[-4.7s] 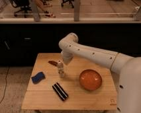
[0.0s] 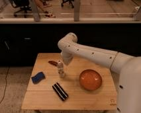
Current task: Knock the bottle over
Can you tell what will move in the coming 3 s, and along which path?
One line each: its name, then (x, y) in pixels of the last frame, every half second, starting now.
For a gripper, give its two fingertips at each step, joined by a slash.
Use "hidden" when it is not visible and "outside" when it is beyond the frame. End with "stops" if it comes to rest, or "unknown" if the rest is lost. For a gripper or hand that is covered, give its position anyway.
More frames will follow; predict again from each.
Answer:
small white bottle: (61, 69) (61, 69) (61, 69) (61, 69) (61, 69) (59, 70) (50, 69)
robot's right gripper: (65, 65)/(65, 64) (66, 64)/(65, 64) (66, 63)/(65, 63) (66, 63)/(65, 62) (64, 64)/(63, 63) (57, 67)/(57, 67) (50, 71)/(49, 71)

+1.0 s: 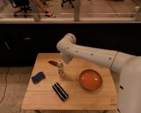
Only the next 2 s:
small white bottle: (61, 69) (61, 69) (61, 69) (59, 70) (50, 69)
robot's right gripper: (66, 63)/(65, 63) (66, 63)/(65, 62) (64, 64)/(63, 63) (57, 67)/(57, 67) (50, 71)/(49, 71)

